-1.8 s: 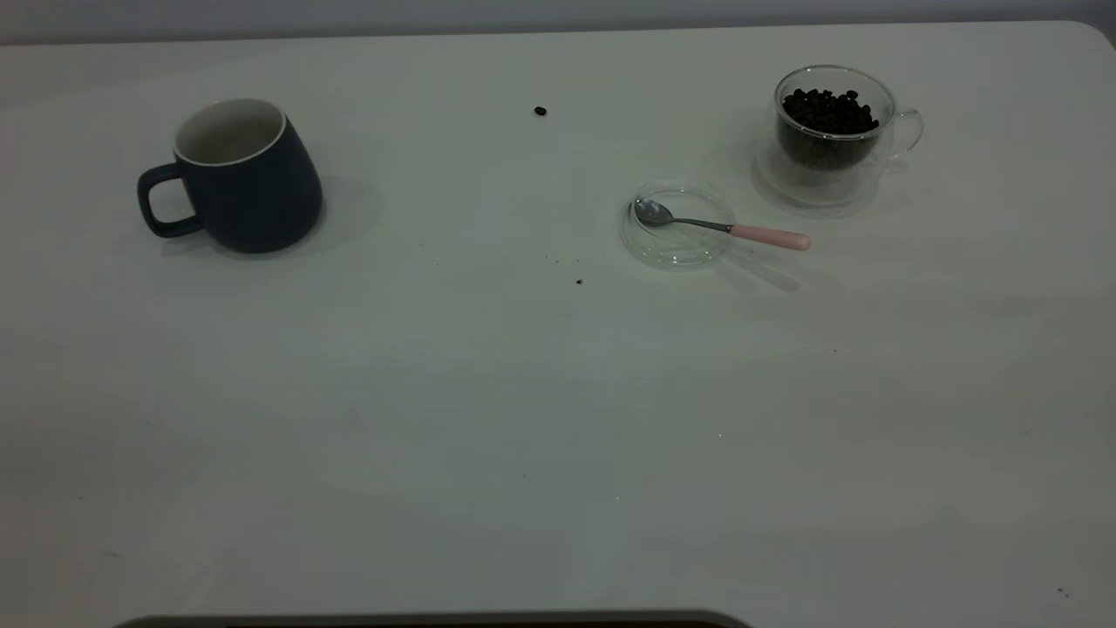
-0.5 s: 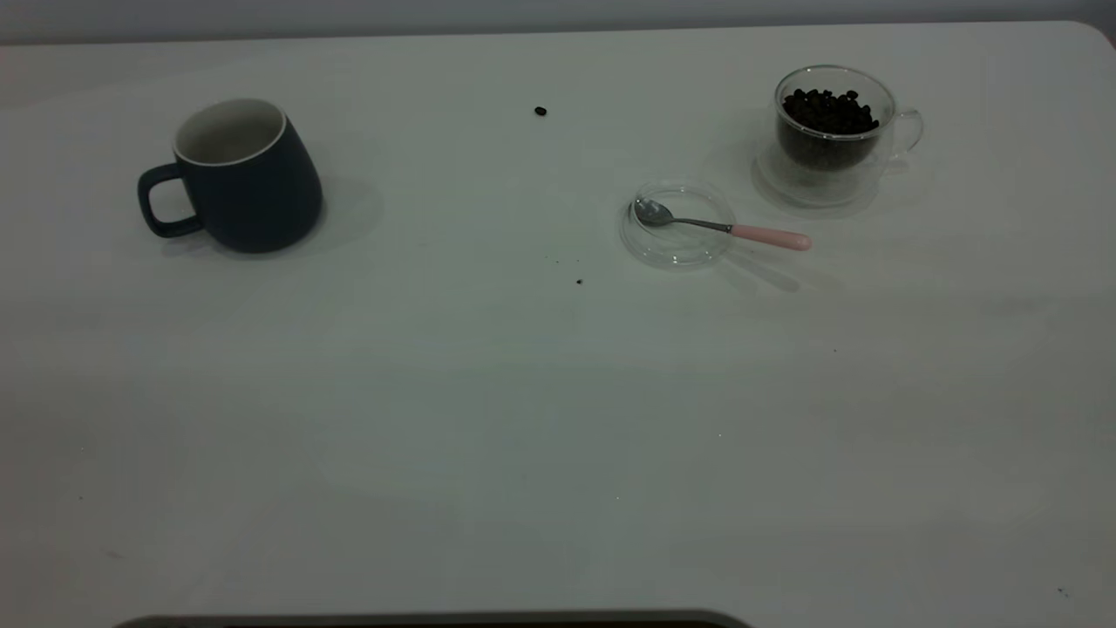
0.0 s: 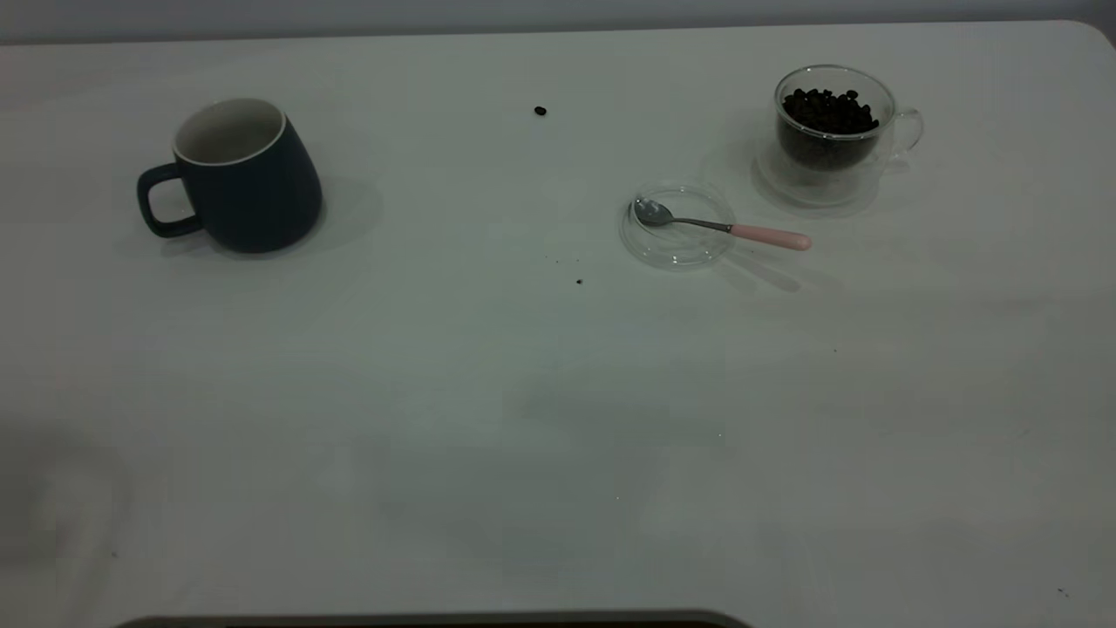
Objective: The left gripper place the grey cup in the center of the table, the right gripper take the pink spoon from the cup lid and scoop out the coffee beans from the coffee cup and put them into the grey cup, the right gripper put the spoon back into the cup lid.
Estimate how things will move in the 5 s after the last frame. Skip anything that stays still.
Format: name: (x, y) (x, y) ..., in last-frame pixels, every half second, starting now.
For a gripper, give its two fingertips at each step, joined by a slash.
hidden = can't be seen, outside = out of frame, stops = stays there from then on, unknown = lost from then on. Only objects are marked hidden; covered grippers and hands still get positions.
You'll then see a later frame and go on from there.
dark grey mug: (239, 176) (239, 176) (239, 176) (239, 176) (308, 170) (424, 172) (489, 174) stops
robot's left gripper: outside outside (49, 66)/(58, 129) (113, 122)/(115, 182) (204, 145)/(206, 203) (363, 147)/(367, 208) (413, 91)/(427, 155) outside outside outside outside

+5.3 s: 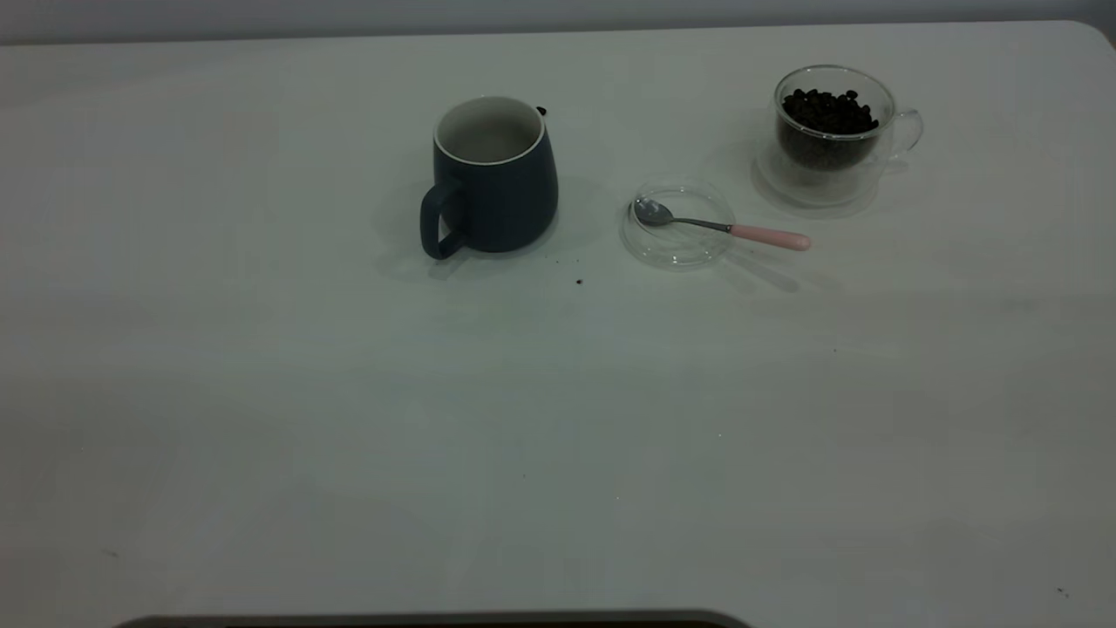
robot's right gripper: outside outside outside outside outside outside (937, 9)/(992, 84) (886, 163)/(934, 233) (821, 213)/(860, 280) (771, 210)/(807, 272) (770, 190)/(805, 249)

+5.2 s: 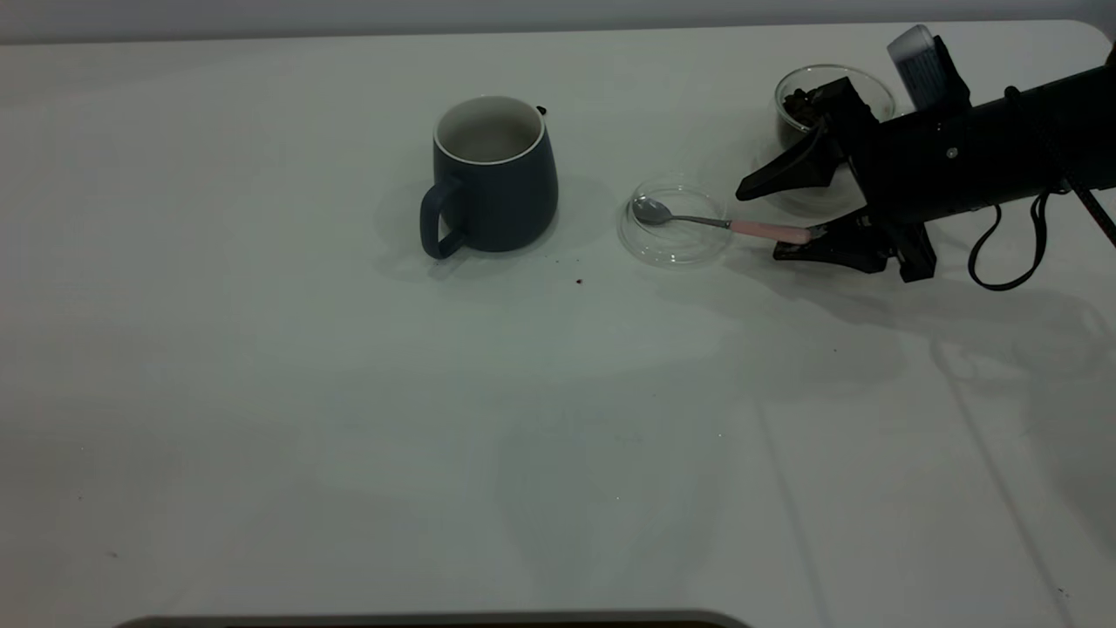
pink-handled spoon: (720, 223) (718, 213) (717, 215) (714, 213) (710, 207) (716, 191) (726, 136) (783, 79) (898, 65) (921, 66) (901, 73)
robot's right gripper: (769, 184)/(804, 242) (769, 161)/(804, 217) (770, 176)/(804, 233) (762, 177)/(791, 233) (762, 180)/(782, 218) (791, 181)/(799, 195) (810, 122)/(817, 132) outside outside (1021, 14)/(1031, 21) (987, 52)/(996, 59)

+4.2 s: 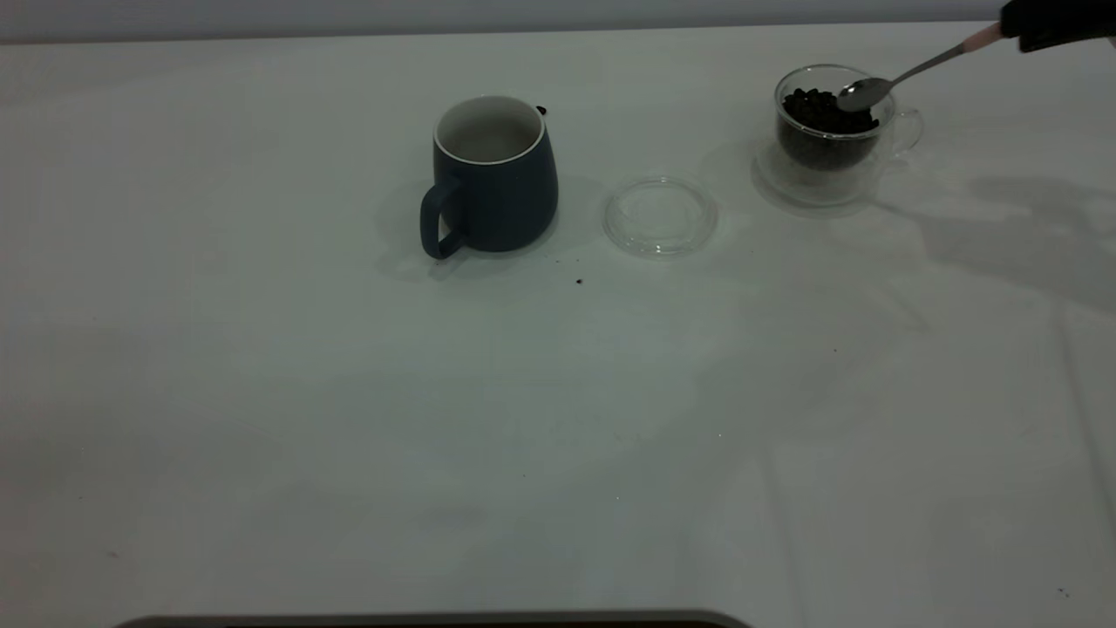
pink-handled spoon: (935, 61) (915, 68) (895, 75) (885, 85) (898, 97) (906, 79) (916, 55) (813, 51) (663, 72) (587, 80) (593, 85)
robot's right gripper: (1052, 8)/(1062, 17) (1009, 27)/(1019, 34) (973, 70)/(982, 77) (981, 56)/(987, 67) (1002, 72)/(1006, 85) (1012, 63)/(1014, 77) (1038, 40)/(1037, 55) (934, 39)/(934, 54) (761, 57)/(763, 72) (677, 60)/(682, 74) (678, 64)/(684, 70)

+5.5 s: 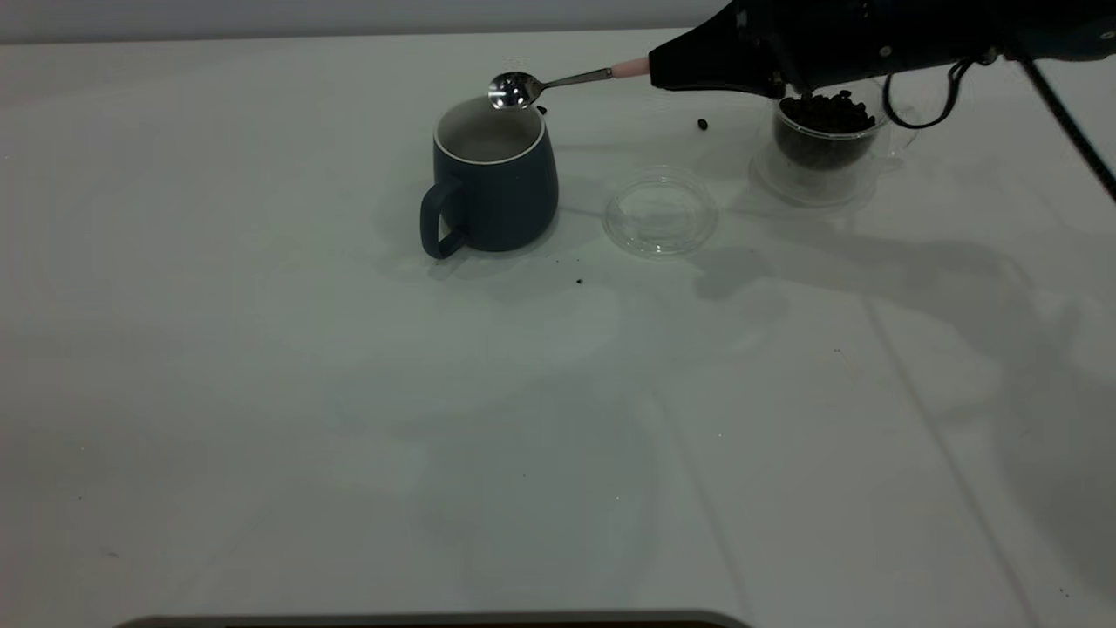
pink-handled spoon: (589, 77) (760, 80) (745, 123) (730, 166) (715, 209) (709, 209) stops
robot's right gripper: (684, 57)/(690, 59) (871, 63)/(877, 77) (836, 166)/(841, 178) (804, 178)/(809, 188) (788, 183)/(802, 213) (817, 176)/(852, 235) (1104, 16)/outside outside outside outside outside

